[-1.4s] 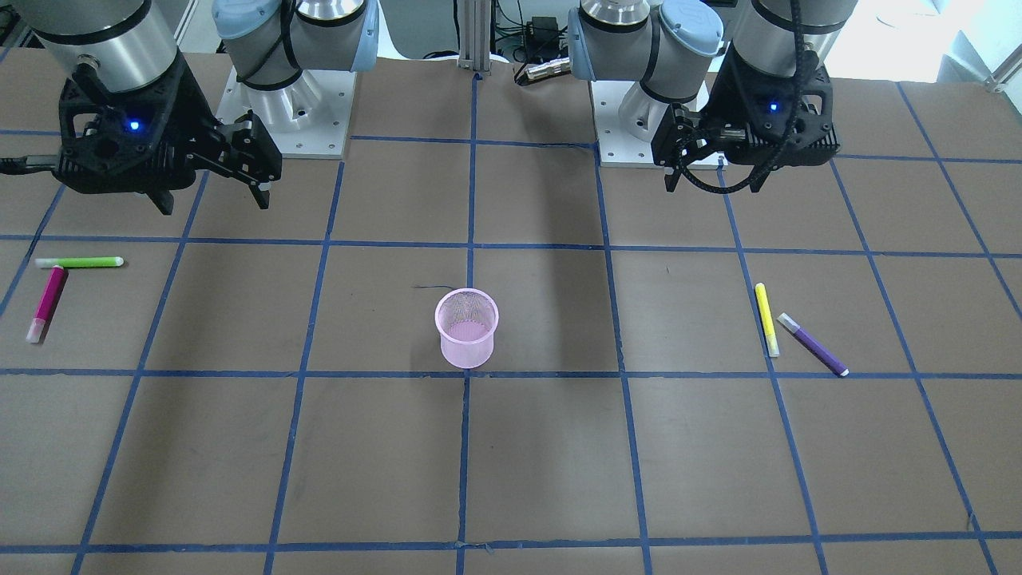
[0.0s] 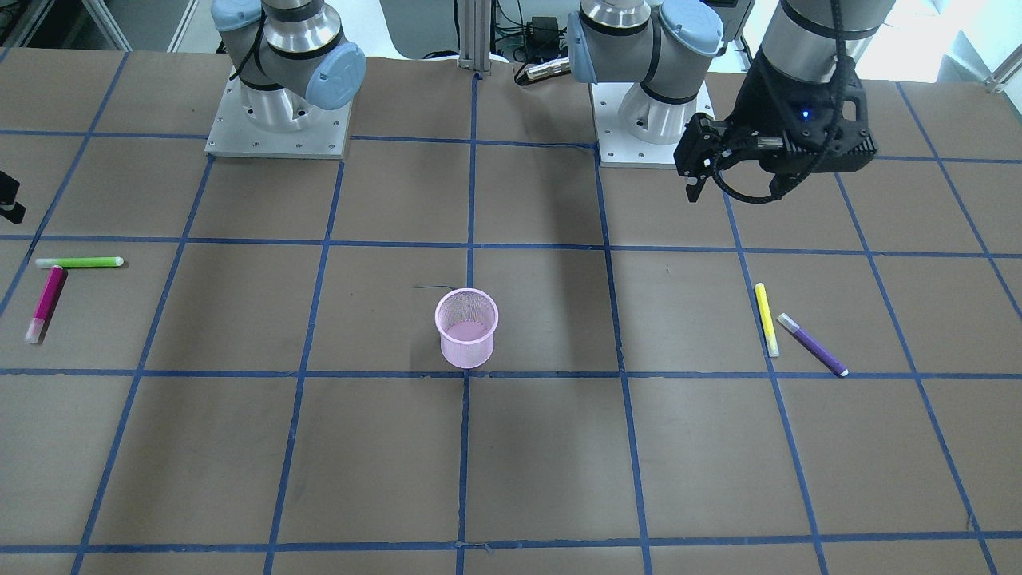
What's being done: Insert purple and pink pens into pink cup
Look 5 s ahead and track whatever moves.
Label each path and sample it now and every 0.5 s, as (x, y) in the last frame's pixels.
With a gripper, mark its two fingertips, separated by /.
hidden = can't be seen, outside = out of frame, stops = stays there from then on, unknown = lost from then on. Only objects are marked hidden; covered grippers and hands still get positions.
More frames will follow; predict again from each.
pink pen: (46, 305) (46, 305) (46, 305) (46, 305) (46, 305) (41, 303) (35, 297) (64, 293) (158, 297) (308, 262) (465, 222)
robot's left gripper: (769, 196)/(693, 197) (849, 204)/(776, 209) (919, 220)/(859, 234) (929, 259)/(873, 276) (931, 263)/(876, 280) (937, 287)/(893, 312) (905, 327)/(868, 357) (880, 348)/(847, 379) (861, 354)/(833, 381) (845, 358)/(825, 377) (837, 363)/(831, 368)
robot's right gripper: (20, 217)/outside (53, 245)/outside (73, 270)/(15, 271) (78, 277)/(26, 279) (74, 277)/(34, 278) (62, 273)/(51, 273) (45, 261)/(34, 261) (95, 260)/(83, 261) (242, 249)/(230, 249) (410, 196)/(400, 195) (492, 181)/(484, 177)

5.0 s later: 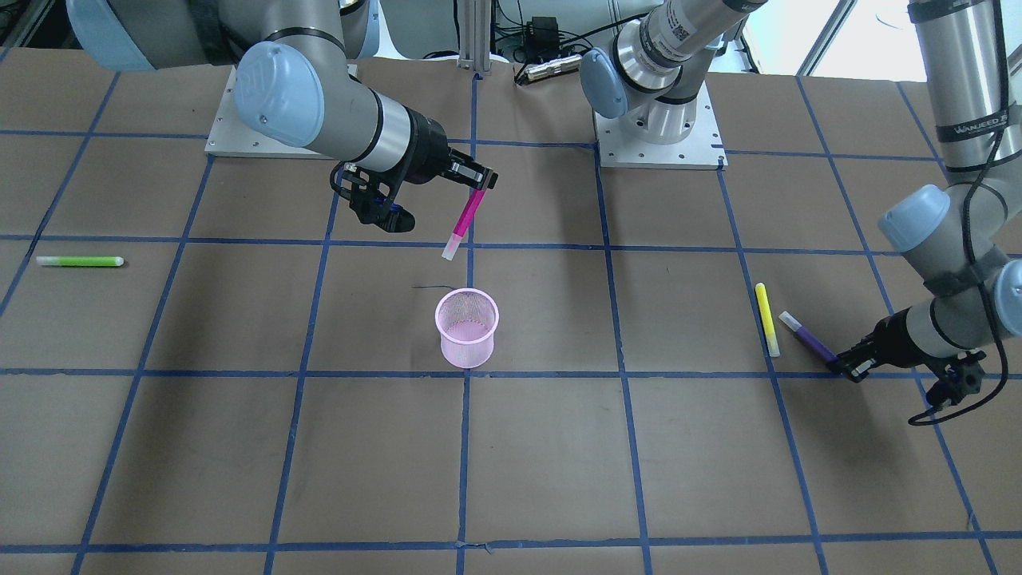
pink pen: (465, 222) (468, 249) (471, 276) (474, 302) (471, 311) (468, 319) stops
purple pen: (813, 345) (840, 335) (866, 325) (891, 315) (825, 333) (754, 348) (652, 343) (563, 338) (516, 329) (483, 324) (475, 326)
robot's left gripper: (837, 363)/(831, 368) (879, 360)/(873, 366) (923, 349)/(916, 355) (926, 342)/(916, 347) (868, 359)/(857, 364) (795, 371)/(784, 377) (676, 370)/(664, 375) (565, 344)/(554, 350) (523, 337)/(512, 342) (511, 343)/(500, 349) (492, 344)/(482, 349)
robot's right gripper: (492, 181)/(484, 177) (502, 223)/(495, 216) (504, 252)/(497, 245) (505, 265)/(499, 257) (505, 276)/(496, 266) (482, 297)/(455, 271) (361, 284)/(312, 261) (228, 256)/(160, 243) (226, 236)/(143, 232) (244, 240)/(159, 240) (249, 243)/(165, 245)

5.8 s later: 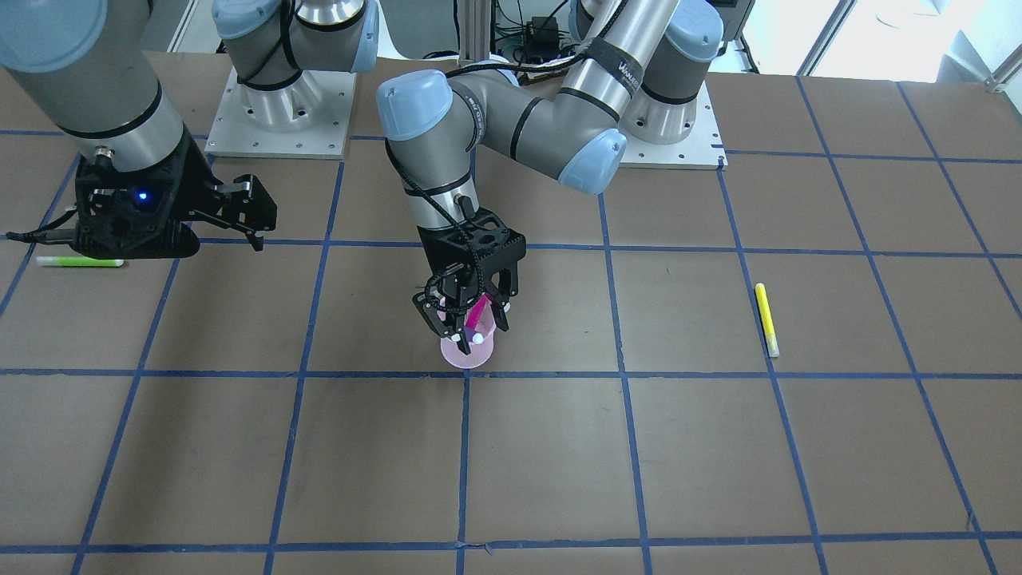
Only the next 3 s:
robot's left gripper: (501, 331)/(469, 350) (512, 317)/(454, 345) (579, 330)/(511, 350) (679, 305)/(606, 316) (734, 259)/(661, 259) (765, 220)/(691, 220) (764, 215)/(691, 215)
robot's right gripper: (257, 243)/(174, 245) (252, 235)/(167, 236) (246, 240)/(156, 241) (251, 224)/(163, 225) (255, 211)/(169, 209) stops

